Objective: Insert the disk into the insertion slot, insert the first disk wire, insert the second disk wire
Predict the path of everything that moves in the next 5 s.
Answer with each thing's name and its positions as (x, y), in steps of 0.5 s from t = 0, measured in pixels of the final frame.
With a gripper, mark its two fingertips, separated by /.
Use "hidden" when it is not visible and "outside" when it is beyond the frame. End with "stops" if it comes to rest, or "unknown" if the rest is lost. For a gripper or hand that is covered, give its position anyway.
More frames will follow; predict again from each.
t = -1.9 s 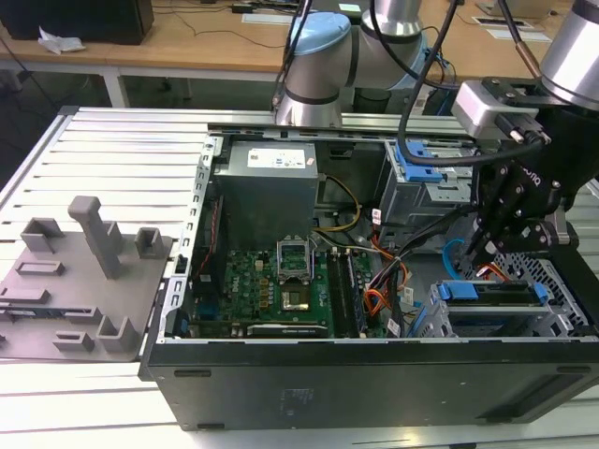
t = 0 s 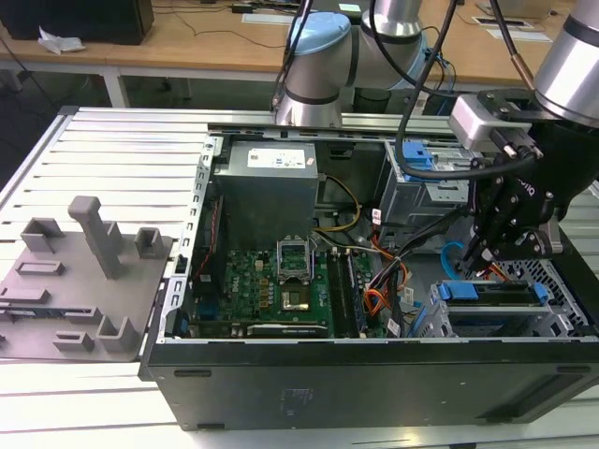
blue SATA cable: (454, 263) (457, 263) (460, 264) (463, 265) (467, 264) (470, 264) stops
gripper: (470, 262)/(472, 267) (476, 265)/(479, 269) (479, 270)/(482, 275) (483, 275)/(485, 280) (488, 276)/(490, 281) (492, 278)/(495, 283) stops

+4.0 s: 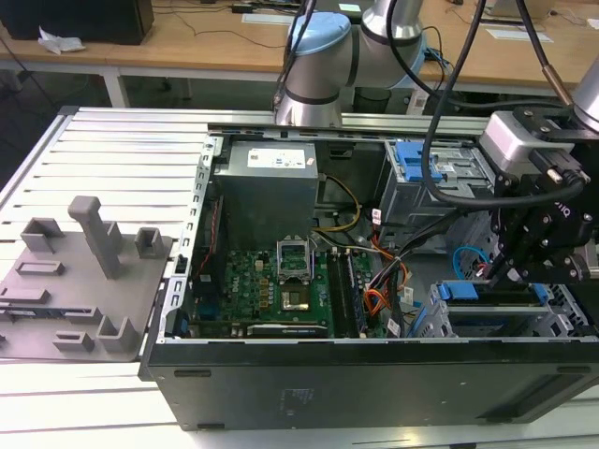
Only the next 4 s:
gripper: (493, 282)/(495, 287) (495, 278)/(497, 283) (493, 278)/(496, 283) (493, 280)/(496, 285) (492, 282)/(495, 287) (492, 284)/(494, 289) (491, 284)/(495, 290) (494, 276)/(501, 287) (514, 259)/(514, 260)

